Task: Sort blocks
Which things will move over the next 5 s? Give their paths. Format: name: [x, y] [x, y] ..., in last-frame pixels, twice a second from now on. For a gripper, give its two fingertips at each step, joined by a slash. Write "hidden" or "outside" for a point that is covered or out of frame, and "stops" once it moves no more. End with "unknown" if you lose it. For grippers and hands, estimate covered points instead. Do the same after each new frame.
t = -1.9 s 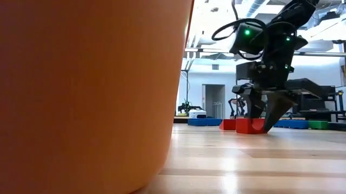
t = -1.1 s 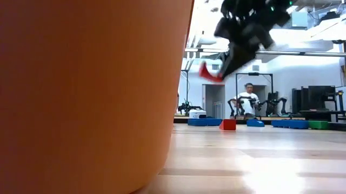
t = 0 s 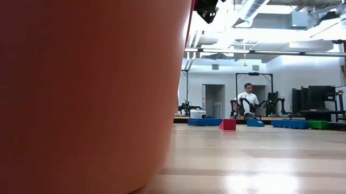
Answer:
robot's left gripper: outside outside outside outside outside outside [167, 46]/[167, 43] [156, 70]/[159, 68] [156, 71]/[157, 69] [155, 82]/[156, 81] [151, 90]/[151, 89]
robot's right gripper: outside/[190, 5] outside outside outside outside/[192, 6] outside/[202, 11] outside/[218, 8] outside/[206, 17] outside/[207, 13] outside/[209, 7] outside/[208, 6]

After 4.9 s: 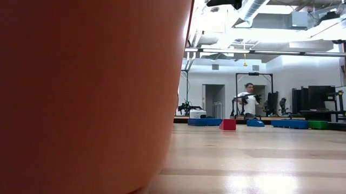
red wedge block: [228, 124] [228, 124] [228, 124] [228, 124] [228, 124] [228, 124] [228, 124] [227, 124] [218, 124] stops
robot's left gripper: [151, 89]/[152, 88] [149, 90]/[150, 89] [160, 65]/[164, 61] [160, 45]/[164, 41] [155, 38]/[160, 31] [154, 38]/[160, 31] [146, 24]/[151, 17] [144, 26]/[149, 18] [142, 28]/[145, 22] [147, 23]/[150, 16] [145, 23]/[148, 16]
robot's right gripper: outside/[208, 6] outside/[208, 7] [206, 29]/[210, 41] [205, 48]/[207, 58] [227, 96]/[229, 99] [220, 109]/[234, 110] [218, 122]/[236, 122] [220, 128]/[235, 127] [215, 104]/[218, 104] [214, 87]/[215, 89] [225, 117]/[213, 114]

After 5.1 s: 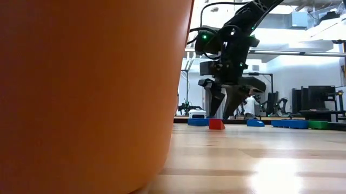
red wedge block: [216, 124] [216, 124] [216, 124] [216, 124] [209, 119] [192, 101] hidden hidden hidden hidden hidden
robot's left gripper: [144, 24]/[147, 16] [143, 21]/[146, 13] [143, 21]/[146, 12] [141, 21]/[144, 13] [142, 21]/[144, 13] [142, 22]/[144, 15] [151, 11]/[149, 8] [172, 9]/[168, 5] [182, 6]/[177, 4] [182, 5]/[178, 4] [182, 2]/[179, 1]
robot's right gripper: [225, 118]/[212, 115] [222, 117]/[210, 114] [226, 124]/[212, 120] [224, 130]/[212, 127] [217, 125]/[212, 124] [191, 92]/[188, 93] [183, 42]/[181, 46] [179, 8]/[176, 16] [182, 7]/[179, 16] [181, 4]/[178, 13] outside/[175, 12]

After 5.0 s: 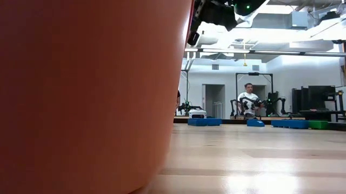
robot's left gripper: [182, 2]/[179, 1] [161, 38]/[162, 36] [148, 77]/[151, 76] [140, 90]/[143, 90] [139, 91]/[142, 91] [137, 78]/[140, 77] [114, 58]/[100, 57] [86, 84]/[64, 82] [101, 88]/[80, 86] [89, 104]/[68, 104] [80, 115]/[58, 115]
robot's right gripper: outside/[175, 12] [194, 18]/[195, 35] [195, 15]/[197, 33] [193, 17]/[195, 35] [193, 17]/[195, 35] [194, 21]/[197, 38] stops

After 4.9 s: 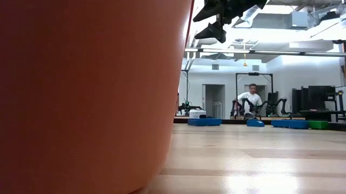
robot's left gripper: [82, 112]/[61, 113] [79, 120]/[57, 120] [75, 125]/[63, 125] [109, 101]/[100, 102] outside [132, 1]/outside [119, 80]/[117, 58] [139, 35]/outside [171, 37]/[182, 18] [185, 45]/[187, 34] [178, 40]/[179, 30]
robot's right gripper: [194, 21]/[196, 37] [194, 21]/[196, 37] [194, 20]/[196, 37] [194, 21]/[196, 37] [200, 31]/[203, 46] [200, 34]/[203, 47] [203, 23]/[206, 38] [217, 2]/[218, 19] [234, 37]/[238, 47] [255, 99]/[267, 102] [267, 112]/[279, 110]

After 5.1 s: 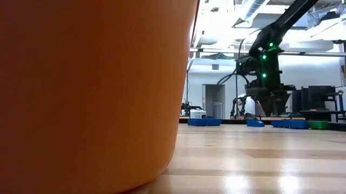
blue studded block: [282, 123] [282, 123] [272, 120] [245, 72] [217, 23] [204, 7] hidden hidden hidden hidden hidden
robot's left gripper: [177, 40]/[178, 31] [175, 42]/[175, 33] [176, 41]/[175, 32] [198, 27]/[196, 14] [206, 15]/outside [209, 15]/outside [209, 11]/[210, 3] [166, 52]/[169, 47] [112, 77]/[117, 75] [92, 92]/[97, 90] [96, 82]/[105, 80]
robot's right gripper: [269, 116]/[280, 113] [275, 126]/[285, 122] [268, 120]/[271, 120] [216, 33]/[218, 38] [211, 9]/[212, 15] outside/[203, 6] outside/[202, 6] [228, 24]/[234, 37] [227, 30]/[232, 41] [229, 31]/[233, 43] [228, 32]/[233, 44]

